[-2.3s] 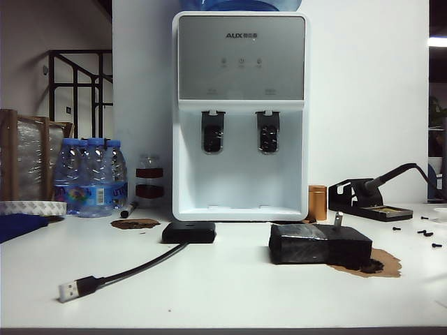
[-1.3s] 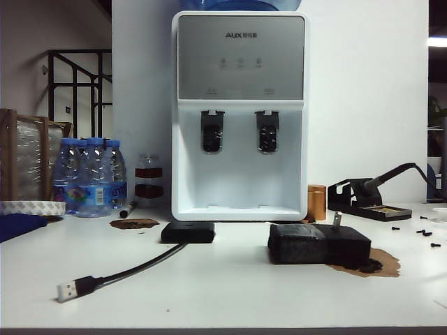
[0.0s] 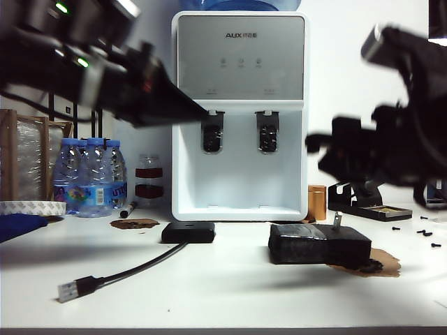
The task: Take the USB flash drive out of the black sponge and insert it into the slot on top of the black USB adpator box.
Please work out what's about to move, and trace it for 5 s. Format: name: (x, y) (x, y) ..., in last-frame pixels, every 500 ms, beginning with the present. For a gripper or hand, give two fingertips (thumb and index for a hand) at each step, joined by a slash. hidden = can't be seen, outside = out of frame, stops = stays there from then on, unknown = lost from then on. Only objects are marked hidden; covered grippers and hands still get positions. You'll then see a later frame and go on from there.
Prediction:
silver USB flash drive: (337, 223) (337, 223) (337, 223) hidden hidden hidden hidden hidden (339, 36) hidden (211, 22)
black taped sponge block: (319, 245) (319, 245) (319, 245) (319, 245) (319, 245) (319, 245) (318, 245) (312, 242) (295, 238) (291, 237) (291, 237)
robot's left gripper: (208, 115)/(208, 115) (256, 167)/(256, 167) (293, 181)/(293, 181) (314, 197)/(314, 197) (314, 230)/(314, 230) (309, 233)/(309, 233) (303, 233)/(303, 233) (299, 232)/(299, 232) (282, 158)/(282, 158) (227, 74)/(227, 74) (153, 107)/(153, 107)
robot's right gripper: (319, 163)/(340, 165) (309, 183)/(333, 185) (318, 200)/(342, 201) (315, 219)/(339, 220) (309, 223)/(332, 224) (328, 223)/(337, 224) (328, 216)/(330, 217) (323, 163)/(325, 163) (338, 34)/(339, 34) outside outside

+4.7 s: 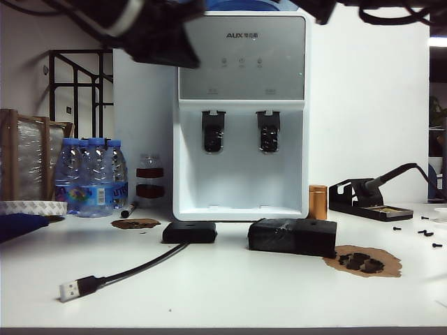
silver USB flash drive: hidden (210, 44) (203, 139) (195, 174) (189, 198) (189, 212) (190, 215) (189, 214) (185, 209) (190, 215) (189, 215)
robot's left gripper: (196, 63)/(196, 63) (132, 126)/(132, 126) (113, 165)/(113, 165) (110, 165)/(110, 165) (91, 177)/(91, 177) (89, 173)/(89, 173) stops
robot's right gripper: outside (176, 22)/(176, 23) (181, 150)/(181, 150) (169, 161)/(169, 161) (167, 200)/(168, 200) (166, 206)/(166, 206) (172, 218)/(172, 217) (171, 214)/(171, 214) (163, 205)/(163, 204) (172, 219)/(172, 218) (172, 218)/(172, 218)

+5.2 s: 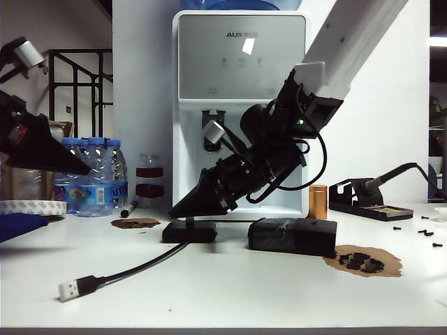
robot's left gripper: (90, 172)/(90, 172) (90, 172)/(90, 172) (92, 169)/(92, 169) (94, 167)/(94, 167) (94, 167)/(94, 167) (94, 167)/(94, 167) (95, 161)/(95, 161) (54, 13)/(54, 13) outside outside outside
robot's right gripper: (172, 218)/(172, 218) (171, 219)/(171, 218) (170, 229)/(170, 229) (172, 230)/(172, 230) (172, 231)/(172, 230) (167, 227)/(174, 221) (172, 144)/(181, 144) (225, 67)/(227, 67) (364, 42)/(364, 42) outside outside

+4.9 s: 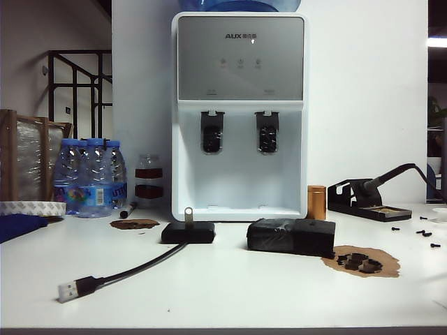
silver USB flash drive: (189, 218) (189, 218) (189, 218) (189, 218) (189, 218) (189, 218) (189, 218) (189, 218) hidden (290, 191) (314, 191)
human hand: outside outside outside outside outside (327, 155)/(313, 144) (230, 183)/(214, 178) (184, 220)/(179, 212) (203, 215)/(197, 209) (294, 186)/(286, 190) (320, 184)/(311, 190)

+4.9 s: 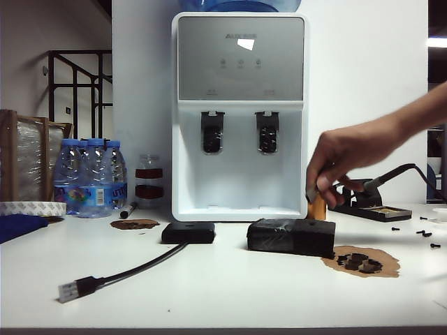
silver USB flash drive: (314, 192) (315, 191) (316, 212) (321, 218) (337, 221) (347, 222) stops
black taped sponge block: (291, 237) (291, 237) (291, 237) (300, 238) (320, 242) (332, 245) stops
human hand: (321, 186)/(310, 193) (317, 184)/(313, 184) (311, 200)/(313, 195) (312, 215)/(312, 210) (330, 221)/(330, 215) (359, 164)/(349, 162) (388, 63)/(363, 70) outside outside outside outside

